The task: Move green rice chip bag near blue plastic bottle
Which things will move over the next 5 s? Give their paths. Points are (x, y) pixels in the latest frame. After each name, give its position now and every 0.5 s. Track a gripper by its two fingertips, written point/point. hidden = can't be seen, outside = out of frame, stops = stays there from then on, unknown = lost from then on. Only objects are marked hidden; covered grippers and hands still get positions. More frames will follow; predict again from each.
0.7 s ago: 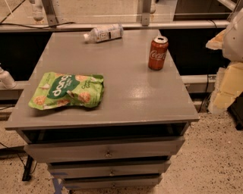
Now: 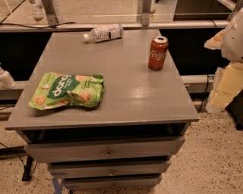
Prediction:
green rice chip bag: (67, 91) (67, 91) (67, 91) (67, 91) (67, 91) (67, 91) (67, 91) (67, 91) (69, 88) (78, 76) (87, 56)
robot gripper: (211, 110)/(205, 45) (189, 113)/(187, 50) (167, 117)/(169, 55) (145, 117)/(151, 60) (122, 111)/(135, 62) (99, 105)/(119, 65) (82, 100)/(104, 68) (75, 96)/(94, 71) (79, 91)/(93, 75) (88, 77)/(97, 67) (95, 56)/(102, 48)

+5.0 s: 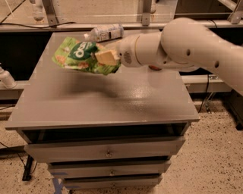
green rice chip bag: (87, 56) (89, 52) (91, 47) (92, 44) (93, 46) (94, 45) (96, 44) stops
robot gripper: (95, 56)/(102, 48) (96, 50)/(103, 43) (98, 45)/(103, 39) (98, 41)/(103, 35) (97, 43)/(102, 37) (99, 43)/(103, 37) (100, 44)/(105, 38) (99, 46)/(106, 37) (94, 50)/(107, 33) (91, 45)/(109, 24) (90, 34)/(113, 14)

